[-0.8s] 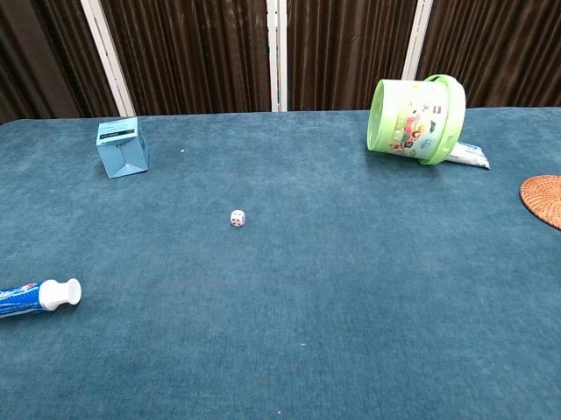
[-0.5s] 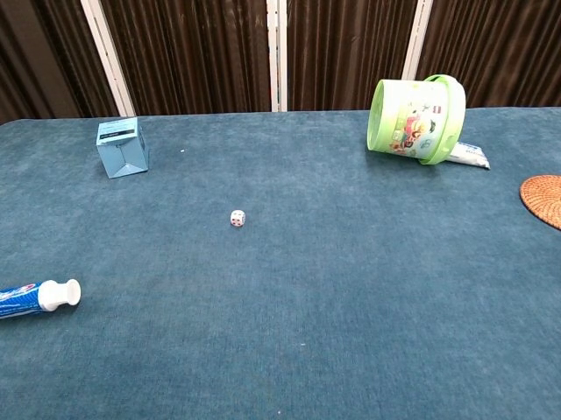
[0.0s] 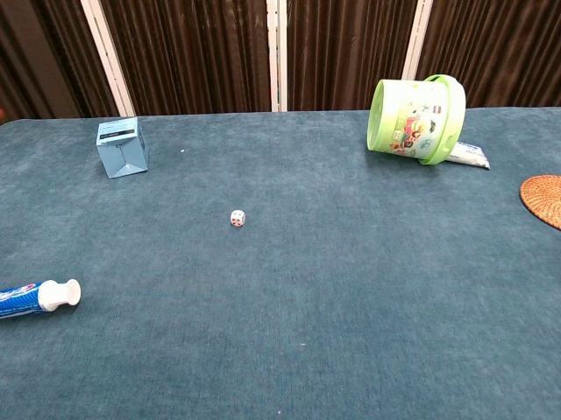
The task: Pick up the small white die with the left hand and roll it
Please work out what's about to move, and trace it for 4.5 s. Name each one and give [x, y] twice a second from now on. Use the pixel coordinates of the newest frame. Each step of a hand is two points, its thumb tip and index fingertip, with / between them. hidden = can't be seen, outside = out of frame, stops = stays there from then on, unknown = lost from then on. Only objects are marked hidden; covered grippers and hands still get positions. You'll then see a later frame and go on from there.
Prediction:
small white die: [238, 218] [238, 218] [238, 218] [238, 218] [238, 217] [238, 210] [250, 156] [239, 151] [223, 156] [216, 151]
left robot hand: outside [138, 192]/[153, 160] [186, 207]/[198, 182] [226, 219]/[236, 201] [234, 220]/[242, 207] [234, 212]/[241, 202] [245, 159]/[253, 147] [172, 151]/[197, 112] [97, 157]/[138, 90] outside

